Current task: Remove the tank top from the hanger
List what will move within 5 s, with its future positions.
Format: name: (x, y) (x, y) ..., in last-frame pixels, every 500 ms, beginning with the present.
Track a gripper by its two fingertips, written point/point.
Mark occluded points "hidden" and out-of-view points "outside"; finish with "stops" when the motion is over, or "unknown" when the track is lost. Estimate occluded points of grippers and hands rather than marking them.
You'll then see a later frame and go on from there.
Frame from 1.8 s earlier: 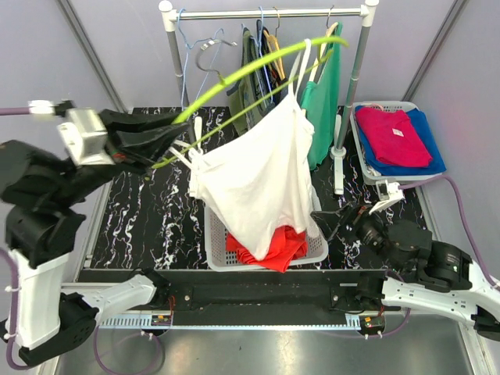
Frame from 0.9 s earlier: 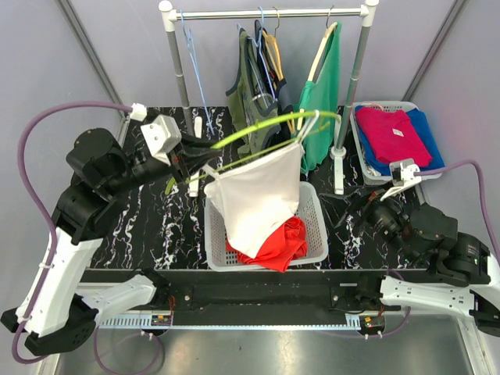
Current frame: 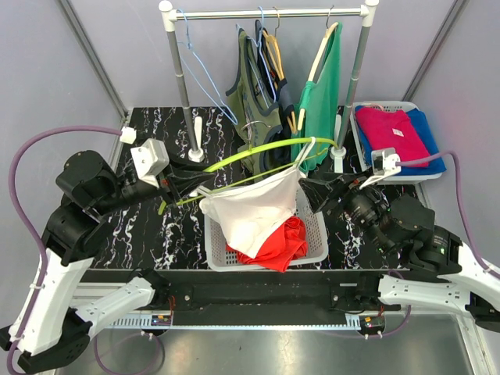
white tank top: (253, 207) (253, 207) (253, 207) (252, 206) (251, 206) (251, 206) (250, 207) (259, 203) (268, 201) (267, 204) (266, 209)
empty blue wire hanger: (205, 73) (202, 73) (199, 72) (195, 71) (192, 69) stops
robot's left gripper: (214, 169)/(215, 171) (214, 169)/(216, 171) (214, 168)/(215, 171) (213, 168)/(214, 171) (211, 167)/(212, 169) (209, 169)/(210, 171) (208, 170)/(209, 173) (207, 170)/(208, 173) (207, 171)/(208, 174) (206, 173)/(207, 176) (204, 178)/(205, 181)
robot's right gripper: (299, 179)/(321, 173) (285, 180)/(307, 174) (277, 175)/(297, 170) (289, 173)/(309, 168) (285, 176)/(307, 170) (287, 174)/(309, 169) (280, 173)/(292, 169) (308, 164)/(309, 164) (337, 160)/(337, 160) (315, 173)/(316, 173) (338, 176)/(341, 176)

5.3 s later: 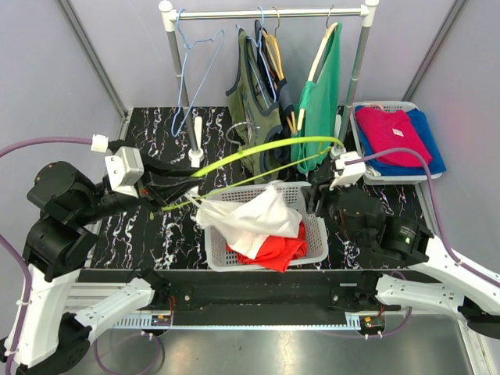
lime green hanger: (245, 162) (252, 154) (256, 149) (254, 149) (252, 150) (253, 133) (271, 124) (292, 117) (301, 116) (264, 137) (233, 145)
white tank top: (252, 220) (250, 223) (249, 226) (249, 226) (249, 226) (248, 228) (251, 230) (254, 232) stops
robot's left gripper: (204, 172)/(205, 175) (217, 160)/(218, 162) (214, 158)/(215, 161) (210, 162)/(211, 164) (210, 163)/(211, 165) (207, 166)/(208, 169) (212, 172)/(213, 174) (234, 169)/(235, 171) (254, 152)/(255, 154) (214, 178)/(215, 181) (198, 174)/(199, 176)
robot's right gripper: (304, 187)/(319, 184) (279, 185)/(302, 175) (249, 175)/(268, 167) (241, 184)/(255, 173) (245, 172)/(255, 166) (248, 151)/(248, 151) (250, 146)/(250, 146) (278, 138)/(278, 138) (303, 141)/(303, 141) (255, 153)/(256, 153) (226, 178)/(242, 175)

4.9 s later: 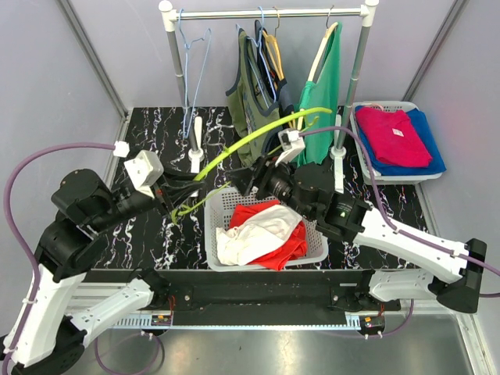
lime green hanger: (246, 152) (195, 126) (179, 109) (195, 98) (195, 80) (202, 75) (209, 71) (200, 64) (203, 67) (211, 69) (213, 67)
robot's left gripper: (203, 177)/(205, 180) (163, 146)/(166, 147) (157, 118)/(160, 118) (182, 98)/(184, 99) (181, 80)/(183, 81) (201, 75)/(203, 76) (197, 74)/(200, 75) (185, 66)/(188, 67) (191, 66)/(193, 67) (196, 70)/(199, 71) (189, 73)/(203, 78)
robot's right gripper: (229, 173)/(241, 171) (255, 193)/(272, 187) (286, 197)/(300, 191) (290, 196)/(306, 189) (305, 200)/(319, 192) (306, 205)/(320, 197) (307, 208)/(321, 200) (305, 208)/(320, 200) (306, 210)/(320, 202) (309, 211)/(322, 203) (301, 209)/(316, 202)

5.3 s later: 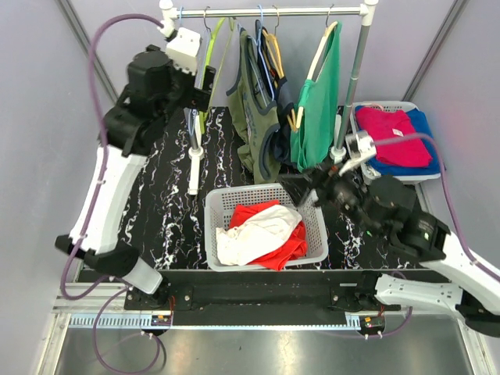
blue wire hanger with olive top: (259, 59) (259, 59) (259, 59) (259, 59) (259, 59) (259, 61) (258, 62) (253, 65) (249, 66) (239, 65) (251, 61)
empty blue wire hanger: (192, 69) (192, 69) (192, 69) (194, 69) (195, 70) (199, 71) (203, 72) (202, 72) (199, 72) (191, 69) (187, 69)
robot's left gripper: (170, 74)/(205, 87) (130, 118)/(169, 139) (151, 140)/(185, 157) (154, 135)/(187, 154) (156, 129)/(190, 149) (155, 129)/(189, 149) (152, 131)/(186, 151) (151, 132)/(185, 153) (150, 133)/(184, 153) stops
robot's right gripper: (279, 177)/(302, 169) (243, 87)/(275, 81) (233, 87)/(261, 83) (259, 114)/(285, 114) (258, 106)/(284, 106) (258, 105)/(282, 106) (254, 115)/(268, 117) (248, 107)/(254, 107) (249, 106)/(259, 105) (254, 103)/(254, 103) (266, 86)/(266, 86)

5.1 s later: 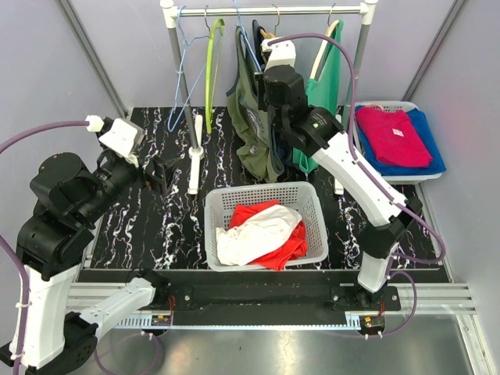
lime green hanger: (213, 67) (212, 67) (211, 69) (212, 69) (210, 69) (210, 69) (210, 69) (209, 69) (210, 73) (213, 103) (217, 148)
olive green tank top: (255, 111) (258, 111) (258, 115) (258, 115) (258, 115) (258, 115) (256, 114) (255, 109) (261, 111) (282, 124) (290, 142)
blue wire hanger with olive top: (252, 61) (265, 68) (258, 76) (254, 76) (254, 76) (251, 77) (250, 75) (253, 66) (268, 70) (304, 87) (312, 106)
empty blue wire hanger: (187, 69) (191, 69) (188, 69) (191, 69) (190, 69) (191, 69) (191, 69) (191, 69) (190, 75) (189, 113) (191, 164)
white and metal clothes rack: (267, 94) (267, 94) (267, 94) (267, 94) (267, 94) (267, 94) (267, 94) (267, 94) (268, 97) (268, 112) (264, 134)
navy tank top: (277, 98) (283, 105) (283, 109) (286, 111) (287, 111) (287, 111) (287, 111) (287, 111) (284, 111) (271, 116) (253, 138)
bright green tank top: (318, 108) (321, 105) (323, 98) (323, 98) (320, 100) (317, 100) (318, 98) (318, 99) (319, 104) (321, 111) (317, 109)
robot's right gripper: (267, 86)/(267, 86) (280, 85)/(280, 85) (267, 71)/(267, 71) (249, 82)/(275, 81) (238, 78)/(261, 77) (249, 91)/(255, 91) (252, 90)/(253, 90) (255, 74)/(255, 74) (268, 75)/(269, 75) (309, 100)/(309, 100) (310, 117)/(311, 117)

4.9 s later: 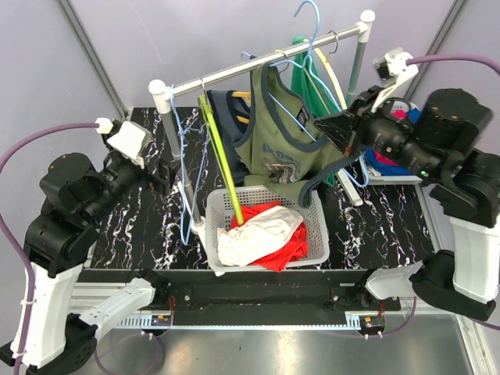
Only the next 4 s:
lime green hanger: (220, 152) (209, 135) (207, 122) (215, 114) (215, 98) (204, 92) (202, 92) (200, 90) (198, 85)
white tank top: (258, 236) (258, 236) (258, 236) (259, 237) (263, 242) (266, 246) stops
olive green tank top: (289, 141) (293, 149) (299, 156) (309, 159) (323, 150) (312, 127) (356, 138) (363, 166) (314, 221)
blue wire hanger with olive top: (312, 103) (310, 117) (318, 132) (338, 141) (348, 119) (335, 86) (392, 93) (398, 125) (330, 194)
empty blue wire hanger: (191, 168) (191, 149) (196, 135) (203, 125) (201, 104) (194, 94) (188, 93) (184, 90) (182, 86)
white and metal clothes rack: (264, 134) (262, 133) (263, 129) (266, 122) (268, 110) (267, 105) stops
navy tank top: (252, 139) (258, 135) (264, 132) (269, 130) (267, 125) (267, 123) (268, 124) stops
bright green tank top: (316, 109) (318, 107) (321, 105) (326, 105) (330, 103) (328, 105) stops
white perforated laundry basket: (267, 228) (267, 228) (267, 228) (268, 229) (272, 236) (275, 241) stops
robot's left gripper: (149, 138)/(183, 159) (156, 140)/(188, 160) (157, 145)/(185, 161) (167, 134)/(193, 149) (173, 117)/(196, 128) (172, 120)/(197, 132) (159, 122)/(187, 138) (157, 134)/(185, 152) (152, 139)/(181, 160)
robot's right gripper: (318, 119)/(318, 119) (300, 121)/(300, 121) (321, 164)/(321, 164) (355, 163)/(355, 163) (401, 162)/(401, 162) (343, 104)/(343, 104) outside (344, 165)/(344, 165) (297, 221)/(297, 221)

